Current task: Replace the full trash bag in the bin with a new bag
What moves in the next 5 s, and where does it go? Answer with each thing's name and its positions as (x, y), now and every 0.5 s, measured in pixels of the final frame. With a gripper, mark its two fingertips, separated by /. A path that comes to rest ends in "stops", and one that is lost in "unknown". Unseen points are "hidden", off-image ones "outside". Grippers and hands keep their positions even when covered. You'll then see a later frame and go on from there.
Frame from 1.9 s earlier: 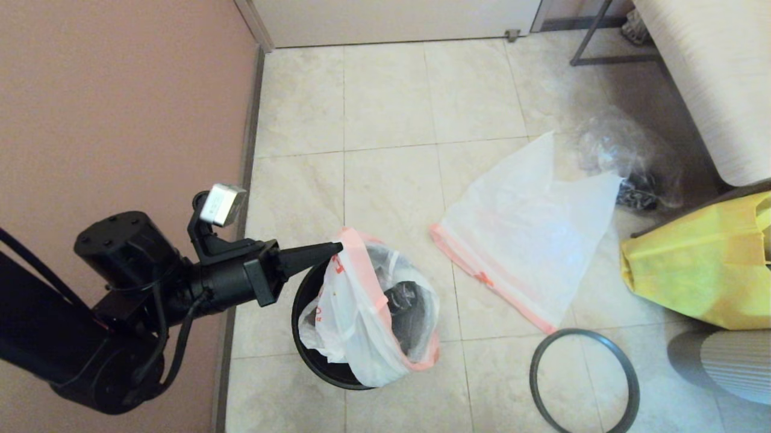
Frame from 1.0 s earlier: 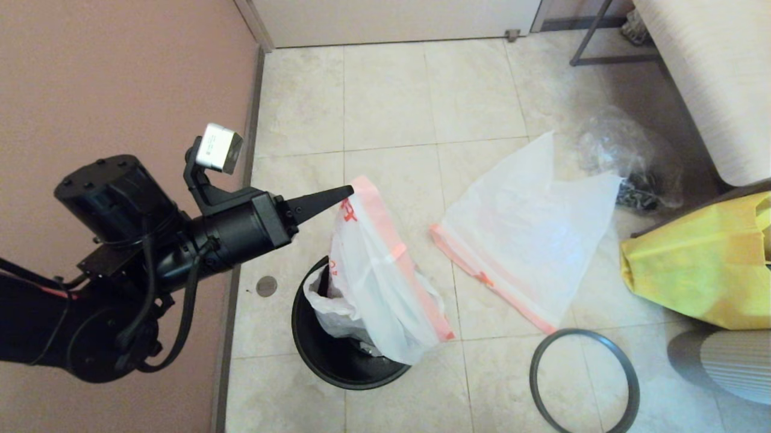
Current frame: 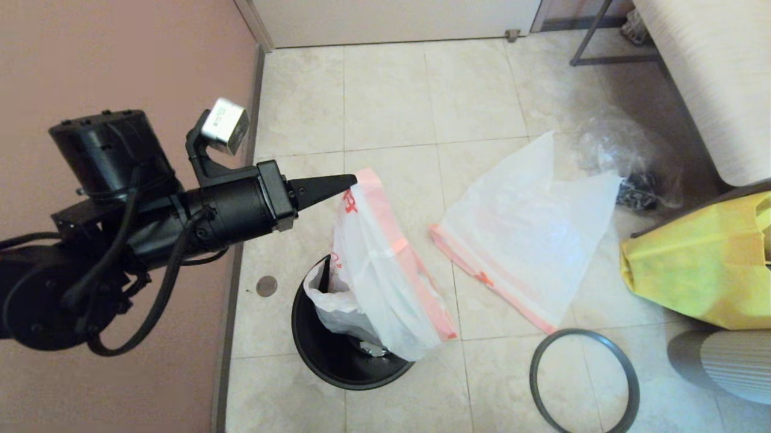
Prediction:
used white trash bag with red print: (376, 275) (373, 264) (371, 253) (366, 237) (349, 203) (340, 189) (338, 194) stops
robot's left gripper: (355, 180)/(355, 180) (354, 150)/(354, 149) (344, 126)/(344, 125) (319, 91)/(320, 90) (267, 15)/(267, 13) outside outside outside (162, 11)/(162, 9) (255, 151)/(255, 151) (274, 196)/(275, 195)

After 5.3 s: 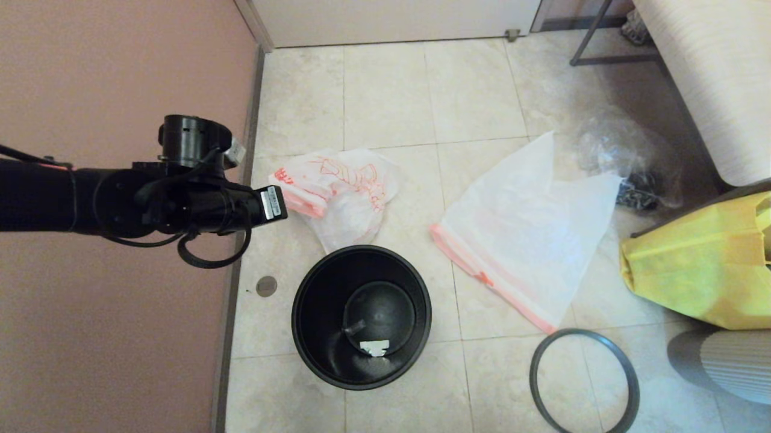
robot's left gripper: (279, 213)/(280, 212) (269, 218)/(270, 218) (248, 206)/(249, 206) (140, 200)/(141, 200) outside outside outside outside stops

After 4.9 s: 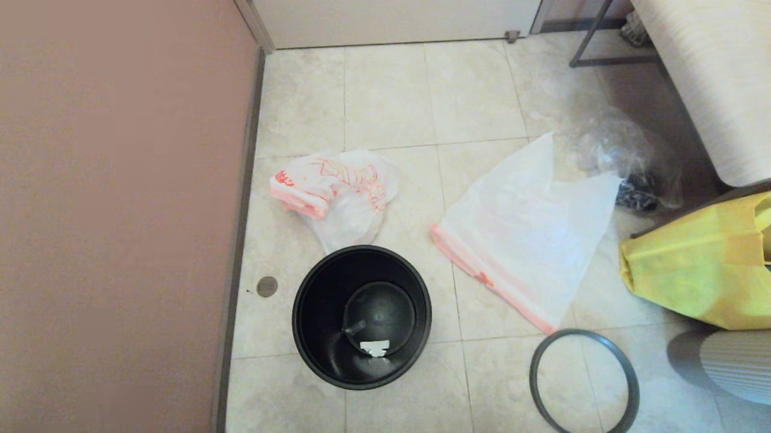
robot's right gripper: outside outside outside outside outside (770, 208)/outside (642, 268)/(643, 268) (566, 285)/(567, 285) (525, 293)/(526, 293) (492, 285)/(512, 276) (470, 272)/(499, 258)

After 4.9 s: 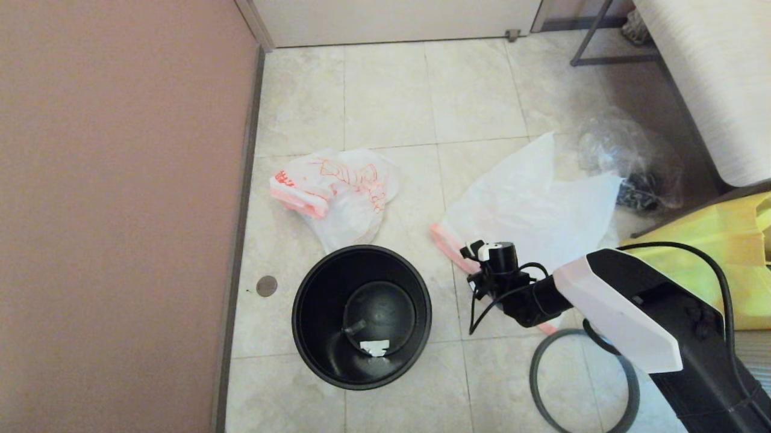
new white trash bag with pink drawstring: (529, 231) (529, 231) (529, 231) (530, 232) (530, 231) (528, 228) (525, 225) (516, 230) (515, 229) (528, 204) (542, 166)
robot's right gripper: (474, 273)/(502, 260) (463, 266)/(494, 252) (468, 258)/(502, 245) (488, 264)/(497, 260) (488, 256)/(489, 256) (497, 240)/(497, 240) (521, 230)/(522, 230) (530, 227)/(530, 227) (555, 196)/(555, 197) (667, 54)/(667, 57) outside

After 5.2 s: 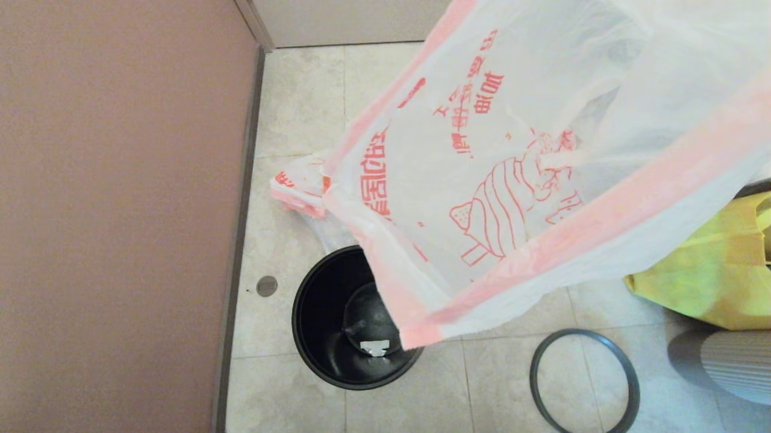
new white trash bag with pink drawstring: (548, 150) (432, 183) (318, 212) (221, 225) (200, 255) (182, 285) (194, 324) (204, 360) (195, 344) (212, 342) (246, 336)
robot's right gripper: outside outside outside outside outside outside outside outside outside outside (101, 273)/(104, 274)

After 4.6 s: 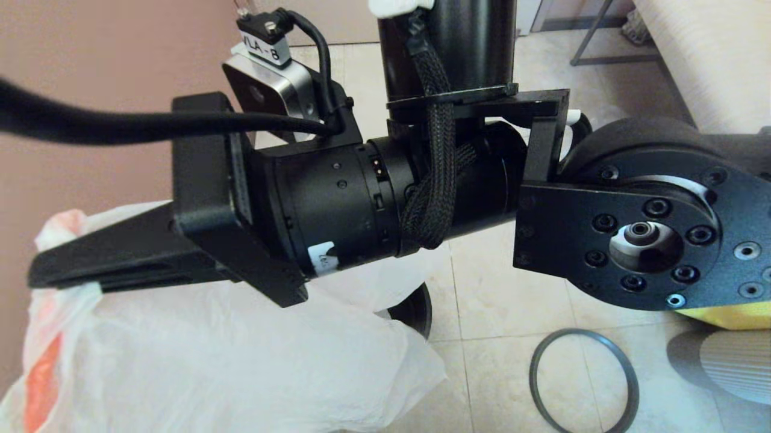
new white trash bag with pink drawstring: (217, 343) (253, 335) (265, 322) (270, 312) (271, 308) (272, 306) (273, 305) (275, 303) (275, 299) stops
robot's left gripper: outside outside outside outside outside/(107, 391) outside/(84, 372) outside/(110, 407) (48, 376)/outside (131, 334)/(175, 404) (196, 319)/(218, 391) (183, 297)/(207, 364)
robot's right gripper: (7, 273)/(11, 275) (114, 269)/(117, 270) (185, 228)/(187, 229) (210, 202)/(211, 203) (228, 190)/(229, 192) (224, 192)/(225, 193) (226, 192)/(228, 193) (241, 192)/(243, 193) (245, 184)/(246, 185) (242, 175)/(244, 176) (222, 167)/(224, 169)

